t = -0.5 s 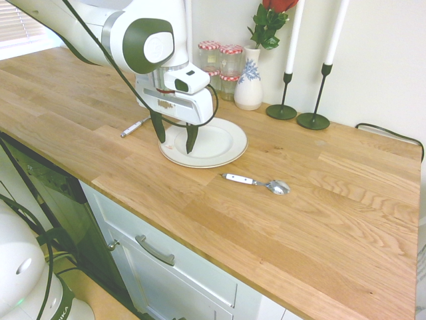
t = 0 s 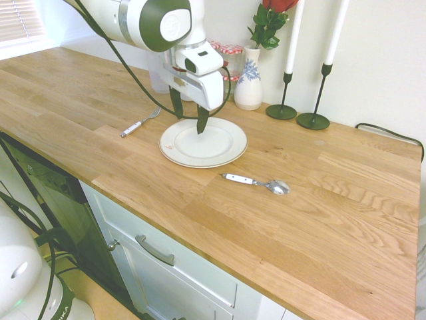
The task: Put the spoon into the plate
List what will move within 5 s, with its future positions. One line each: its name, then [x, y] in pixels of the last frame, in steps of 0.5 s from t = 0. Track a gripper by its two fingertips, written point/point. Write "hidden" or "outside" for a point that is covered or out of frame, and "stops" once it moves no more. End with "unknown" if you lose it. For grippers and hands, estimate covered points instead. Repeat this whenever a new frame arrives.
white-handled metal spoon: [258, 183] [258, 183] [258, 183] [258, 183] [258, 183] [258, 183] [259, 182] [262, 172] [245, 143] [205, 123] [191, 122]
gripper: [200, 132]/[181, 118] [243, 155]/[233, 134] [240, 178]/[245, 155] [235, 184]/[241, 162] [236, 186]/[241, 164] [236, 185]/[241, 167] [239, 182]/[241, 173] [242, 175]/[242, 174] [233, 142]/[233, 141] [191, 123]/[190, 122] [181, 126]/[180, 126]

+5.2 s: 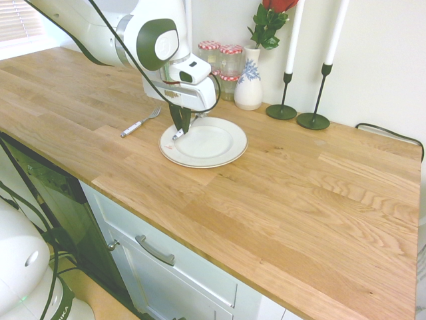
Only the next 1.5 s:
white-handled metal spoon: [192, 125] [195, 128] [197, 132] [196, 136]
gripper: [184, 129]/[183, 129] [191, 134]/[189, 133] [191, 137]/[190, 136] [190, 140]/[189, 139]

